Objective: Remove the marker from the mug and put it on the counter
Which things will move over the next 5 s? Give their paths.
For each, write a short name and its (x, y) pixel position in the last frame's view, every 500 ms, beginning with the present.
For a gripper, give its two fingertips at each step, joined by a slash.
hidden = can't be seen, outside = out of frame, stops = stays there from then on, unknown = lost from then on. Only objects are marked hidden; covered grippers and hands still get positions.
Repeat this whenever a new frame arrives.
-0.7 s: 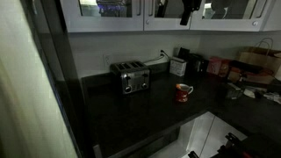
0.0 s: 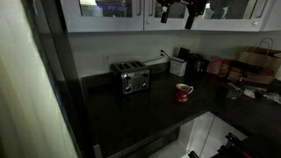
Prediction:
gripper: (186, 29)/(164, 23) (191, 54)/(173, 50) (188, 69)/(174, 63) (186, 71)/(173, 64) (187, 72)/(175, 66) (186, 82)/(178, 76) (180, 82)/(178, 77) (181, 83)/(180, 80) (184, 84)/(184, 81) (182, 87)/(182, 84) (181, 89)/(181, 86)

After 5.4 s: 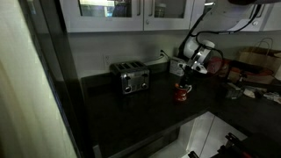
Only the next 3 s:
orange marker: (180, 90) (183, 86) (181, 78) (170, 81) (157, 94) (153, 98) (151, 101)
gripper: (179, 89)/(179, 87) (182, 88)/(183, 87) (182, 74)/(182, 73) (169, 78)/(168, 77) (155, 95)/(154, 94) (152, 98)/(148, 96) (155, 95)/(147, 90)

